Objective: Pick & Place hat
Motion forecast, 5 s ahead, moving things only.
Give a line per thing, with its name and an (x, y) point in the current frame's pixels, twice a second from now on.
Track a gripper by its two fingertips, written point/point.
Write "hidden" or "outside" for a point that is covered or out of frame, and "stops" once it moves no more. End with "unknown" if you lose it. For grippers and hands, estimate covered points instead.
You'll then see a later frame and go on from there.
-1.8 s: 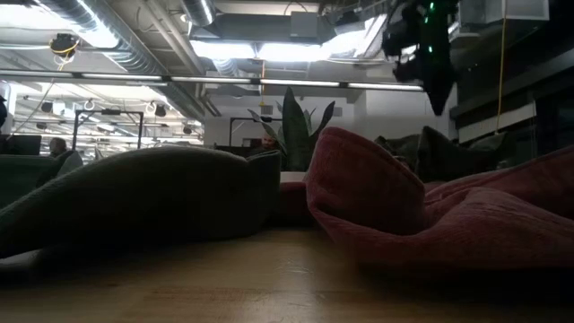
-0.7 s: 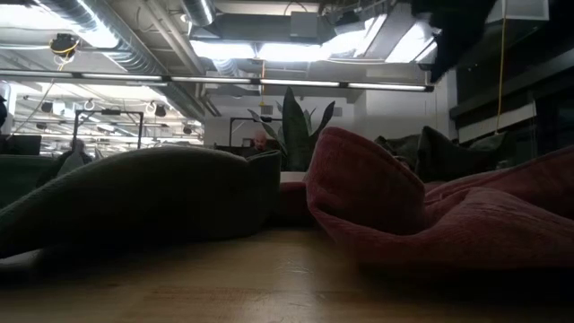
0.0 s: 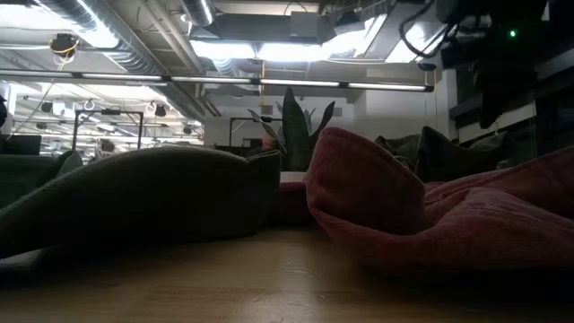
robot's right gripper: (484, 128)/(483, 123) (482, 130)/(481, 122) (479, 130)/(481, 122) (472, 143)/(472, 138) (435, 94)/(435, 94) (462, 85)/(462, 85) (482, 116)/(483, 116) (471, 148)/(471, 143) (461, 147)/(464, 142) (459, 140)/(459, 140) (446, 138)/(448, 137)

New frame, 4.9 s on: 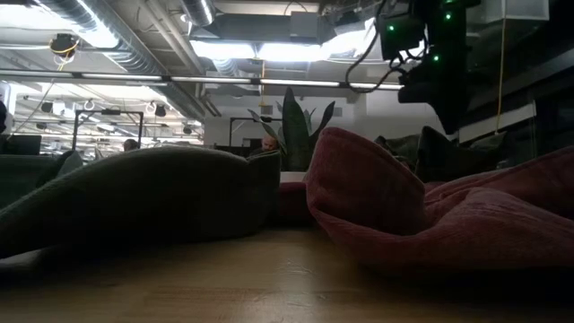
dark green hat: (446, 158) (446, 158) (446, 158) (444, 156) (438, 151) (441, 142) (442, 151) (431, 156) stops
robot's right gripper: (449, 134)/(450, 134) (439, 137)/(446, 134) (445, 147)/(455, 140) (449, 143)/(449, 143) (429, 115)/(429, 115) (445, 105)/(445, 105) (429, 119)/(429, 119) (402, 132)/(401, 131) (405, 127)/(402, 119) (406, 128)/(401, 119) (410, 96)/(409, 86)

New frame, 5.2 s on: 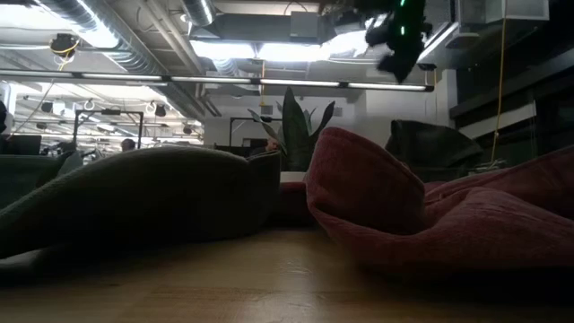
robot's left gripper: outside outside outside outside outside outside (62, 12)/outside (62, 51)/(93, 41) (54, 136)/(87, 129) (56, 168)/(91, 162) (64, 185)/(92, 179)
robot's right gripper: (402, 84)/(407, 76) (363, 52)/(366, 63) (359, 73)/(366, 81) (375, 59)/(380, 68) (379, 26)/(386, 40) (383, 11)/(390, 28) outside/(380, 8) outside outside/(361, 5) stops

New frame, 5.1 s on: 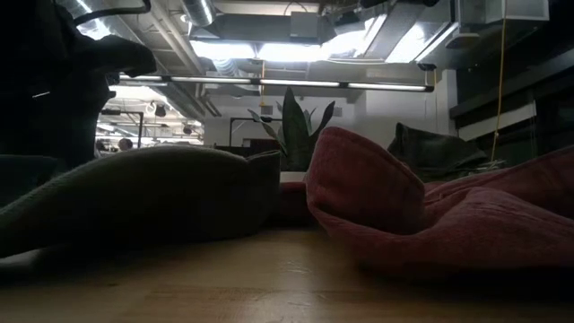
dark green hat: (133, 198) (136, 194) (146, 143) (192, 21) (141, 9) (137, 8) (148, 8) (216, 32) (309, 45) (404, 54) (425, 70)
pink corduroy hat: (447, 209) (451, 209) (461, 208) stops
robot's left gripper: (68, 184)/(88, 180) (114, 170)/(116, 170) (131, 64)/(132, 63) outside outside outside outside outside outside outside outside
robot's right gripper: outside/(363, 6) outside/(363, 6) outside/(351, 5) outside outside outside outside outside outside outside (415, 17)/(416, 18)

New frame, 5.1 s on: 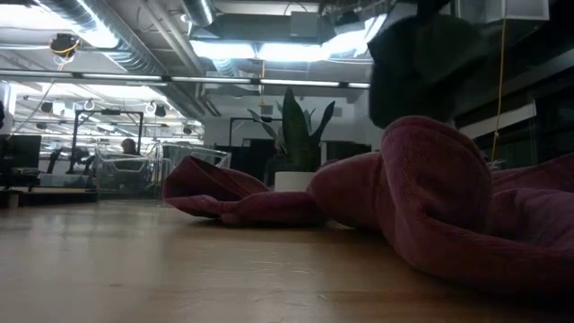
dark green hat: (425, 74) (450, 109) (441, 122) (432, 135) (429, 146) stops
robot's left gripper: outside outside outside outside outside outside outside outside (164, 0)/outside (194, 57)/(192, 51) (212, 89)/(206, 83)
robot's right gripper: (418, 27)/(419, 27) (427, 76)/(428, 76) (418, 88)/(419, 88) (415, 111)/(415, 111) (419, 131)/(419, 131) (428, 129)/(429, 126) (429, 117)/(433, 111) (392, 86)/(401, 88) (365, 61)/(373, 68) (385, 54)/(387, 60) (394, 43)/(391, 51)

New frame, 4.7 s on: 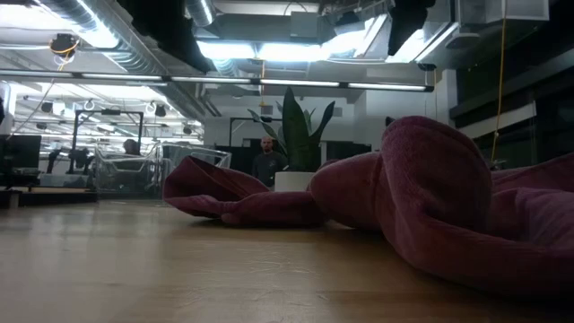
pink corduroy hat: (256, 196) (256, 196) (256, 196) (256, 197) (255, 174) (259, 95) (215, 44) (164, 58) (161, 95) (170, 122) (183, 148)
robot's left gripper: (208, 72)/(205, 67) (206, 119)/(197, 116) (227, 183)/(220, 186) (221, 232)/(216, 239) (235, 168)/(235, 168) (256, 1)/(256, 1) outside outside (169, 46)/(170, 46) (182, 79)/(182, 79) (204, 108)/(205, 108)
robot's right gripper: (391, 49)/(390, 56) (397, 40)/(393, 48) (407, 37)/(401, 46) (408, 36)/(402, 45) (409, 31)/(401, 41) (402, 33)/(396, 41) (384, 28)/(381, 36) (358, 40)/(362, 47) (352, 46)/(360, 52) stops

